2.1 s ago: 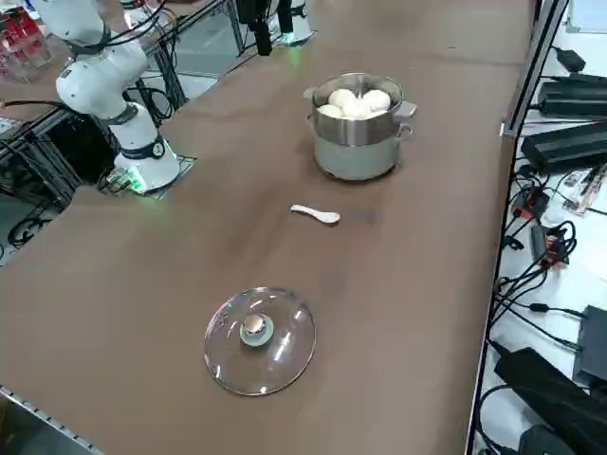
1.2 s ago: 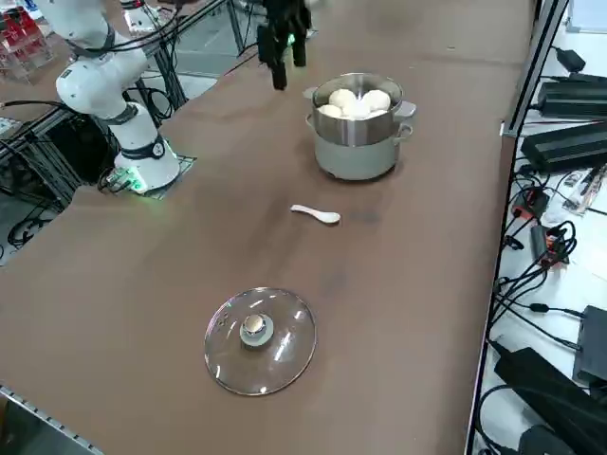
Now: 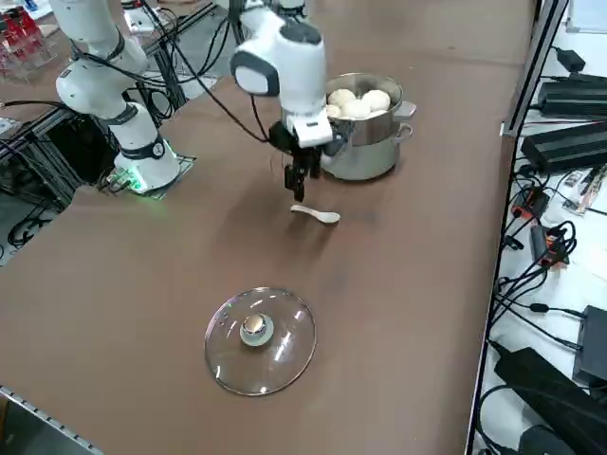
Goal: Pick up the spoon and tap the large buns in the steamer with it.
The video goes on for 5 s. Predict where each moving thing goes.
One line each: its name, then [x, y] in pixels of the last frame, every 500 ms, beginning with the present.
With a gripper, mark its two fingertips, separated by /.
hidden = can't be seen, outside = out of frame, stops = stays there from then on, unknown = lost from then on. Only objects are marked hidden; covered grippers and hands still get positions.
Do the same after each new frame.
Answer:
gripper: [299, 200]/[315, 178] [301, 212]/[319, 193] [303, 216]/[320, 197] [302, 219]/[318, 202] [304, 221]/[317, 206] [305, 221]/[316, 208] [306, 220]/[315, 210] stops

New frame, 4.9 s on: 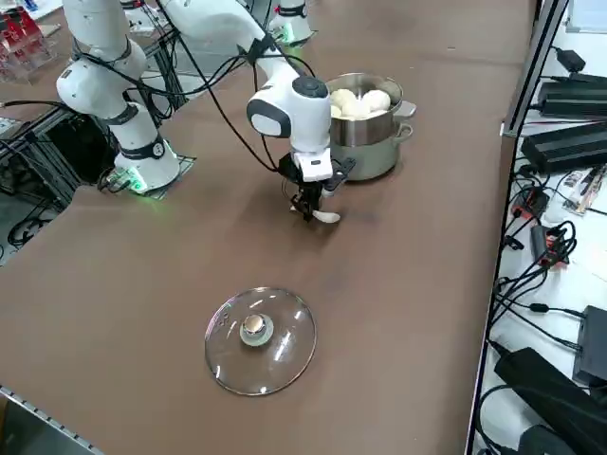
white spoon: [318, 214] [318, 214] [319, 211] [321, 203] [324, 186] [332, 137] [340, 88] [344, 82] [346, 90] [348, 96] [349, 97]
gripper: [309, 218]/[313, 213] [309, 217]/[313, 213] [309, 217]/[313, 213] [310, 217]/[314, 213] [314, 187]/[318, 183] [323, 110]/[327, 106] [332, 81]/[335, 77] [333, 83]/[336, 80] [336, 93]/[339, 90] [337, 98]/[340, 95] [341, 92]/[345, 89]

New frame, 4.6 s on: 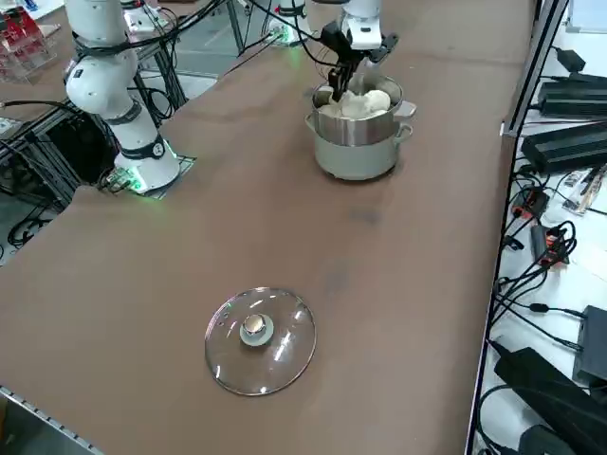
white spoon: [348, 97] [349, 97] [350, 97] [351, 96] [353, 92] [354, 89] [353, 90] [353, 91] [344, 102] [326, 123] [317, 147]
gripper: [337, 98]/[340, 95] [343, 89]/[346, 86] [341, 92]/[345, 89] [341, 98]/[344, 95] [344, 92]/[348, 89] [343, 92]/[347, 89] [342, 99]/[345, 95] [343, 98]/[347, 95] [335, 89]/[339, 86] [315, 109]/[319, 105] [306, 155]/[310, 151]

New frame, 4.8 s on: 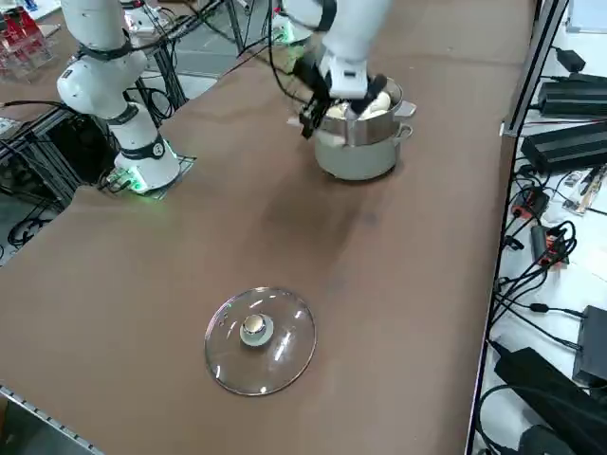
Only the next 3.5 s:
white spoon: [318, 134] [315, 160] [313, 187] [310, 208] [308, 213] stops
gripper: [307, 132]/[311, 128] [305, 174]/[309, 170] [300, 196]/[303, 191] [300, 211]/[304, 206] [299, 215]/[302, 211] [295, 219]/[308, 204] [306, 194]/[324, 171] [322, 124]/[341, 98]

